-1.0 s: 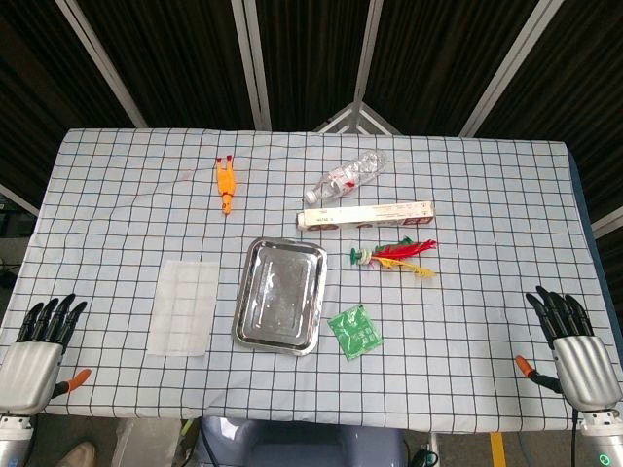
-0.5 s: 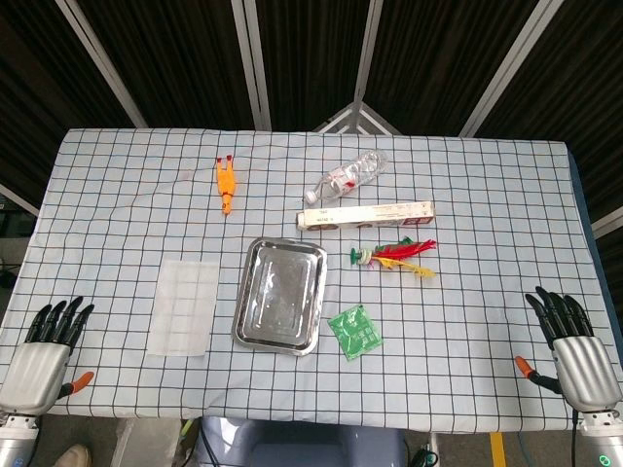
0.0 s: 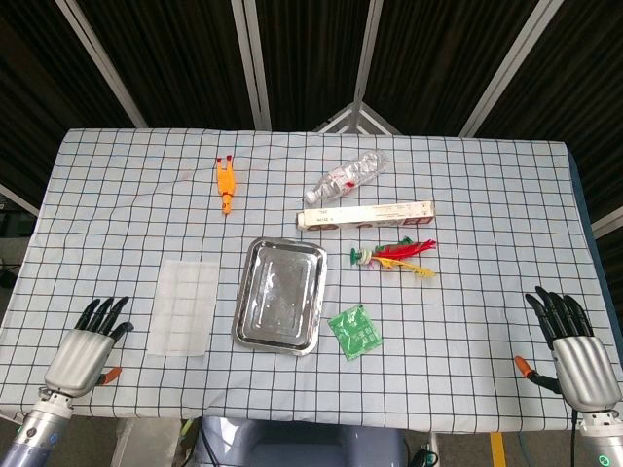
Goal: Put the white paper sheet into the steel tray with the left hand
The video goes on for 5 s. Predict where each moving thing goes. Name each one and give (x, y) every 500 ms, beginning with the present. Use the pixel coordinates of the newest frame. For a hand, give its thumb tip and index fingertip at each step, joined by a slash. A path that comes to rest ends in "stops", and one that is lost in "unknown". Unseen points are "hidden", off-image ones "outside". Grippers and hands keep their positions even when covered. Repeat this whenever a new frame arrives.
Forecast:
white paper sheet: (184, 307) (184, 307) (185, 306) (189, 300) (190, 297) (195, 280) (233, 270) (266, 298) (278, 297) stops
left robot hand: (120, 369)/(132, 328) (138, 359)/(151, 324) (154, 354)/(167, 324) (166, 349)/(176, 329) (166, 340)/(170, 332) (175, 303)/(177, 297) (229, 262)/(232, 256) (244, 311)/(247, 306) (247, 328)/(251, 321) (243, 327)/(248, 321) (238, 336)/(269, 287)

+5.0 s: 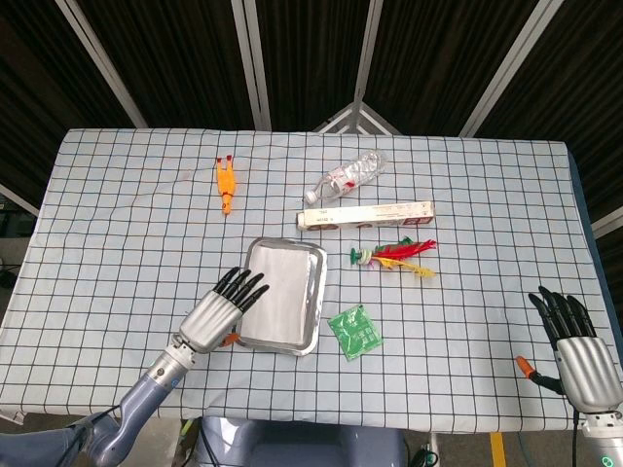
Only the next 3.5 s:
left robot hand: (238, 336)/(269, 287) (219, 345)/(252, 296) (218, 356)/(255, 315) (236, 351)/(270, 320) (238, 352)/(271, 321) (239, 351)/(272, 319) (239, 349)/(272, 313) (223, 352)/(260, 299)

